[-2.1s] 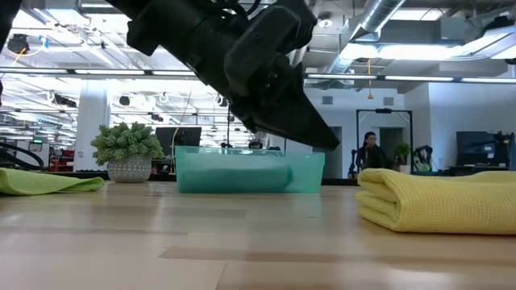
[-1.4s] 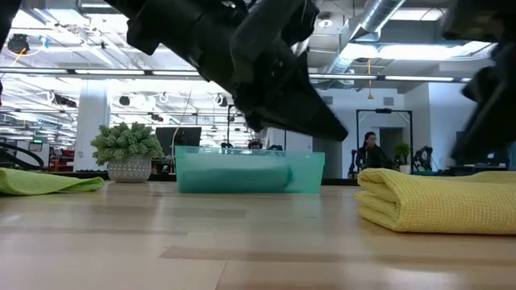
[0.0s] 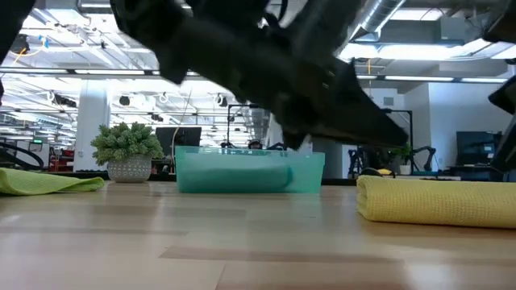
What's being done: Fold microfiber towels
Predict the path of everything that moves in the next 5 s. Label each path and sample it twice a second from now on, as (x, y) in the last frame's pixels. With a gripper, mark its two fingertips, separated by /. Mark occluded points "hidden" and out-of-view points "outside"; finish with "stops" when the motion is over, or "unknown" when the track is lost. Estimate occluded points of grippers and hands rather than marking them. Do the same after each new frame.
yellow microfiber towel: (456, 202) (450, 201) (450, 201) (450, 201) (447, 203) (432, 188) (382, 162) (310, 153) (251, 150) (250, 160) (250, 163)
robot's left gripper: (403, 141)/(403, 141) (371, 204)/(371, 204) (372, 203)/(372, 203) (372, 203)/(372, 203) (372, 204)/(372, 204) (344, 169)/(344, 169) (221, 84)/(221, 84) (146, 16)/(146, 16) (136, 29)/(136, 29) (126, 42)/(126, 42) (105, 59)/(105, 59)
robot's right gripper: outside/(502, 168) outside/(504, 183) outside/(513, 158) outside/(449, 177) (489, 234)/(427, 203) (429, 218)/(426, 216) (331, 77)/(330, 78) (264, 95)/(264, 95) (243, 147)/(242, 146) (251, 161)/(250, 160) (251, 141)/(244, 139)

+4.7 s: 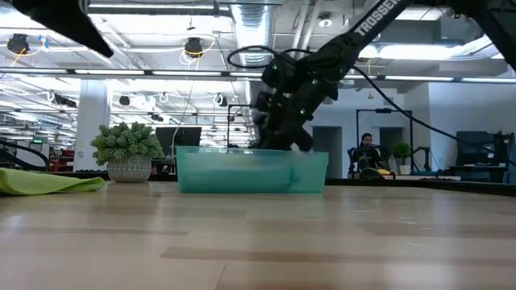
robot's left gripper: (114, 54)/(114, 54) (105, 59)/(105, 59) (104, 59)/(104, 59) (117, 49)/(117, 49) (113, 54)/(114, 52) (15, 126)/(15, 126) (2, 194)/(4, 201) (52, 121)/(52, 121) (79, 64)/(79, 63) outside outside
robot's right gripper: (253, 167)/(250, 165) (244, 132)/(239, 135) (235, 154)/(235, 155) (242, 142)/(239, 147) (242, 102)/(237, 112) (262, 90)/(251, 94) (246, 95)/(238, 97) (247, 96)/(239, 98) (236, 110)/(227, 111) stops

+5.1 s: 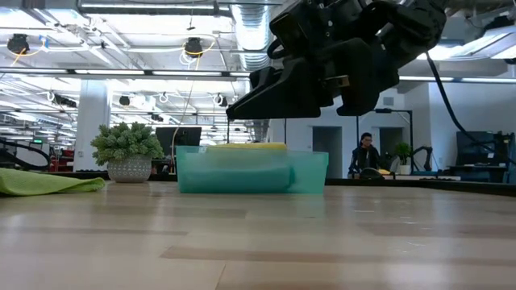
green microfiber towel: (28, 183) (28, 183) (28, 183) (28, 183) (28, 183) (28, 183) (29, 183) (23, 158) (117, 146) (194, 171) (183, 206)
robot's right gripper: (236, 114)/(227, 114) (236, 114)/(227, 114) (236, 114)/(227, 114) (235, 113)/(226, 113) (237, 117)/(228, 118) (237, 117)/(228, 118) (236, 116)/(228, 116) (236, 116)/(228, 116) (239, 110)/(225, 112) (209, 173)/(193, 169) (195, 158)/(188, 165)

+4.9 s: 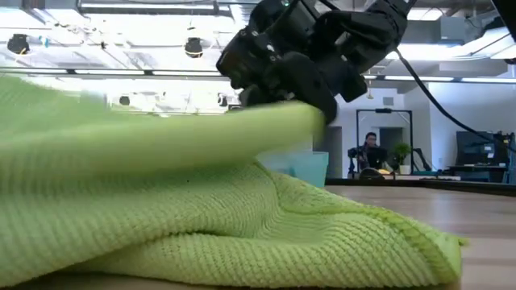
green microfiber towel: (177, 201) (200, 218) (251, 206) (305, 193) (342, 180) (275, 170) (253, 221) (246, 220) (255, 211) (265, 202) (293, 187)
robot's left gripper: outside outside outside (66, 91)/(66, 91) (101, 48)/(101, 48) (105, 5)/(105, 5) (129, 133)/(129, 133) (111, 108)/(111, 108) (115, 110)/(115, 110) (148, 101)/(148, 101) (181, 94)/(181, 94)
robot's right gripper: (200, 165)/(191, 169) (143, 201)/(148, 200) (163, 201)/(164, 200) (319, 175)/(319, 174) (408, 55)/(404, 58) outside (379, 199)/(379, 197) (357, 143)/(367, 144) (336, 193)/(341, 191) (352, 175)/(353, 175) (361, 109)/(361, 109)

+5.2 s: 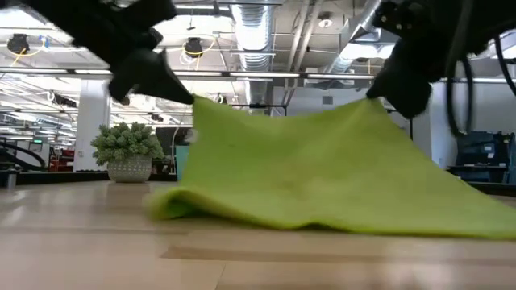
green microfiber towel: (318, 177) (305, 163) (206, 113) (310, 165) (314, 168) (316, 172) (312, 174) (307, 177) (312, 185) (316, 191) (319, 197)
robot's left gripper: (191, 102)/(191, 102) (196, 100)/(196, 100) outside (176, 64)/(176, 64) (190, 111)/(190, 111) (172, 111)/(172, 111) (202, 96)/(202, 96) (207, 118)/(207, 118) (167, 129)/(167, 129) (172, 123)/(172, 123) (158, 177)/(158, 177)
robot's right gripper: (367, 97)/(367, 97) (372, 85)/(373, 84) outside (376, 46)/(376, 46) (388, 114)/(389, 113) (451, 114)/(450, 113) (402, 95)/(403, 95) (384, 108)/(384, 108) (437, 110)/(437, 110) (435, 114)/(434, 114) (472, 150)/(471, 149)

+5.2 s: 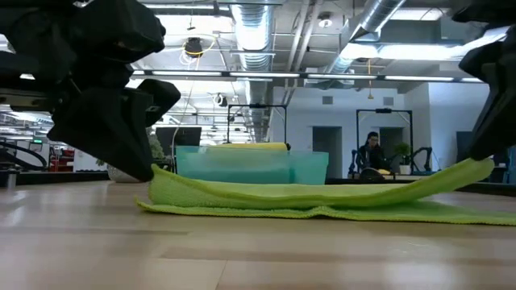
green microfiber towel: (321, 199) (322, 201) (322, 201) (322, 201) (322, 201) (323, 201) (324, 201) (330, 203) (335, 204) (337, 204) (342, 202)
robot's left gripper: (152, 179)/(152, 179) (146, 183)/(137, 185) (163, 159)/(146, 164) (172, 168)/(156, 173) (172, 174)/(155, 180) (172, 174)/(156, 180) (175, 169)/(161, 175) (166, 175)/(159, 178) (157, 171)/(149, 173) (178, 188)/(158, 205) (164, 197)/(160, 200)
robot's right gripper: (476, 155)/(475, 155) (505, 181)/(491, 177) outside/(496, 180) outside/(493, 195) outside/(510, 206) outside/(498, 205) (492, 180)/(488, 178) outside outside stops

